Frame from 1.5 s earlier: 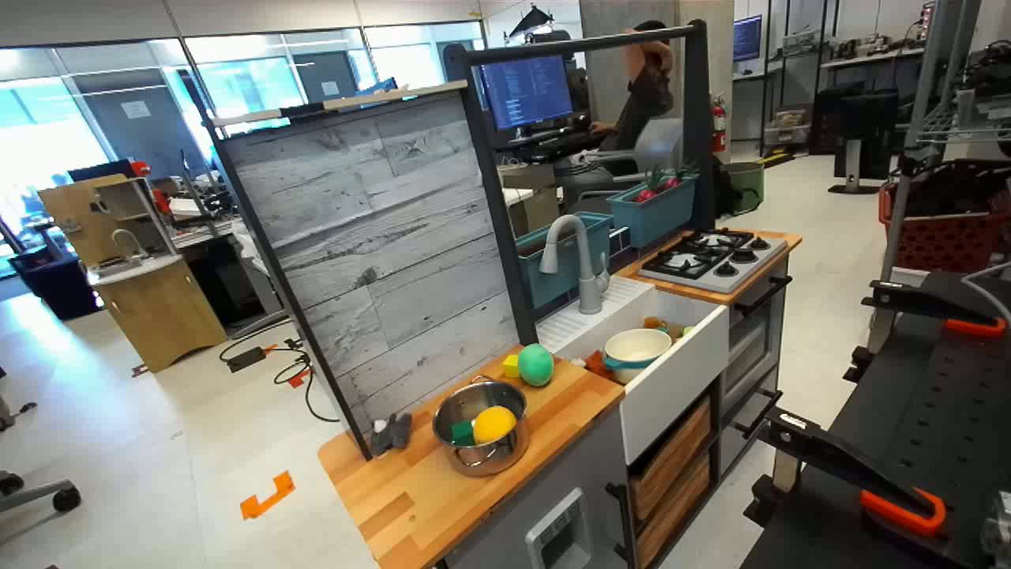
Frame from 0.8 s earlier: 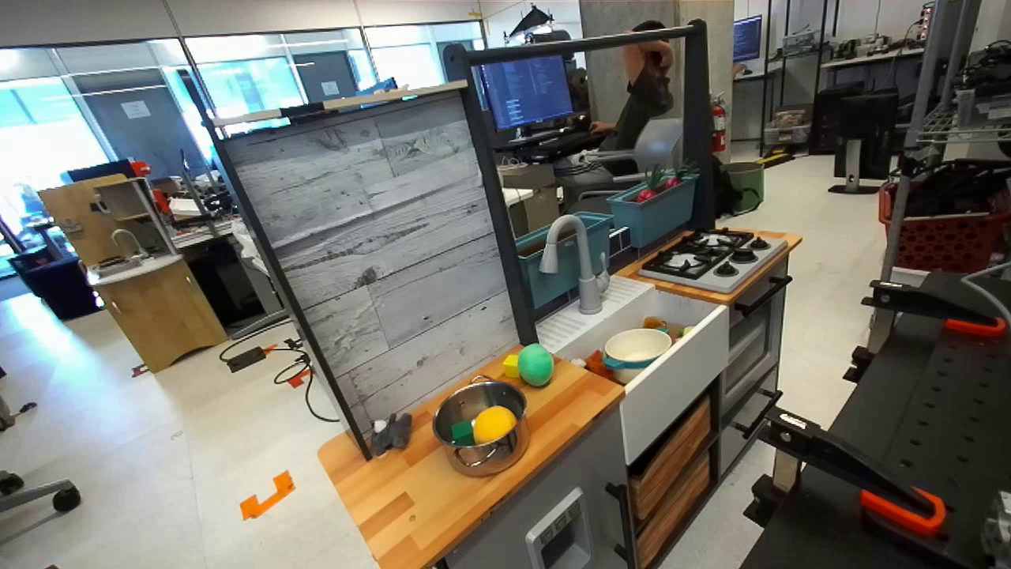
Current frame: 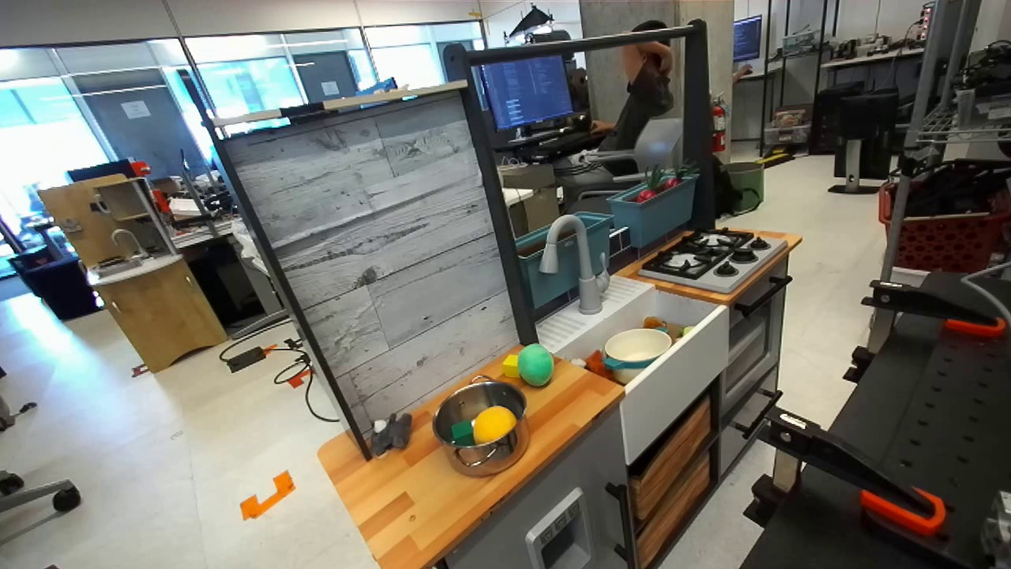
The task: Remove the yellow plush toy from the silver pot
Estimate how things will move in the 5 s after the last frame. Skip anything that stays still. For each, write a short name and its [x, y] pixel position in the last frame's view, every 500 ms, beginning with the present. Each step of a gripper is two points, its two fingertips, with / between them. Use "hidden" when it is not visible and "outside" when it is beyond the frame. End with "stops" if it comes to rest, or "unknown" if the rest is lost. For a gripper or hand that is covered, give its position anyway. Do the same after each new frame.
gripper: outside outside outside [753, 112]/[734, 140] [655, 164]/[647, 194] [608, 201]/[616, 226] [606, 241]/[627, 259] [639, 289]/[675, 295] [609, 299]/[635, 313] [579, 325]/[596, 351] [540, 317]/[553, 347]

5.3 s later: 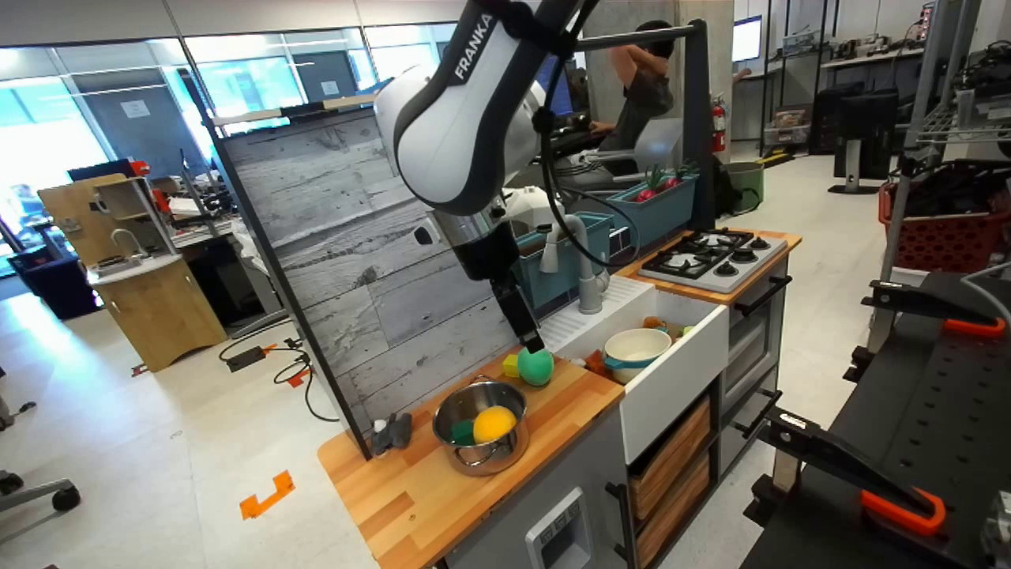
yellow plush toy: [494, 425] [494, 425] [494, 425] [494, 425] [494, 425] [498, 417] [503, 408] [504, 404] [507, 379] [510, 343] [514, 307]
gripper: [524, 318]/[537, 347] [518, 340]/[530, 370] [519, 360]/[532, 389] [488, 381]/[496, 420] [493, 391]/[487, 434] [498, 378]/[487, 419] [508, 388]/[501, 417] [510, 397]/[507, 406] [487, 369]/[486, 375] [460, 313]/[458, 318] [506, 294]/[504, 299]

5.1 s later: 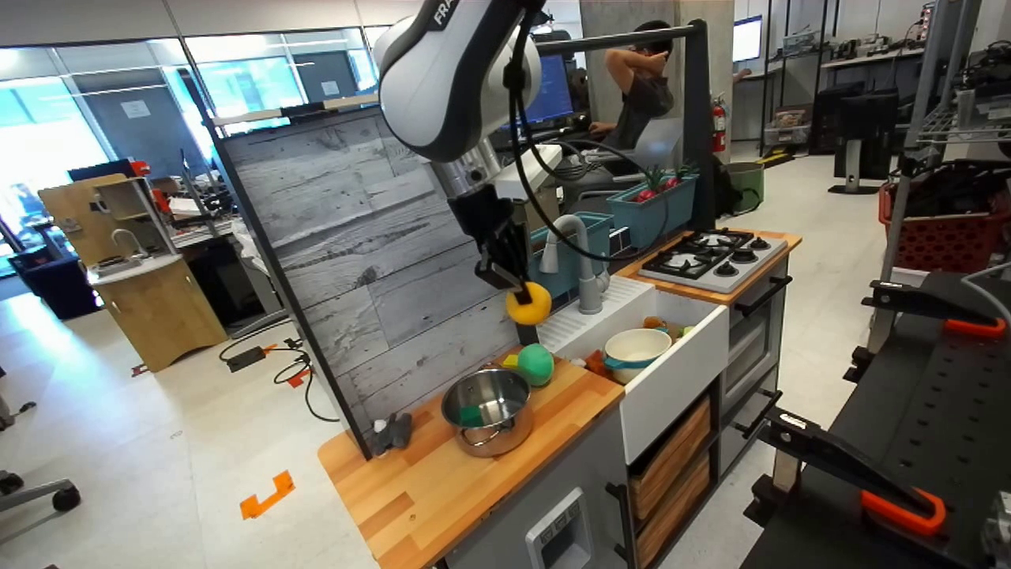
yellow plush toy: [529, 303] [595, 316] [618, 318] [608, 318] [599, 327] [592, 345] [584, 363] stops
gripper: [528, 295]/[525, 300] [601, 310]/[599, 315] [619, 308]/[618, 313] [618, 304]/[616, 308] [586, 320]/[584, 325] [575, 343]/[573, 348] [584, 351]/[580, 364] [583, 350]/[578, 364] [583, 349]/[578, 366] [583, 337]/[572, 371] [586, 338]/[574, 373]

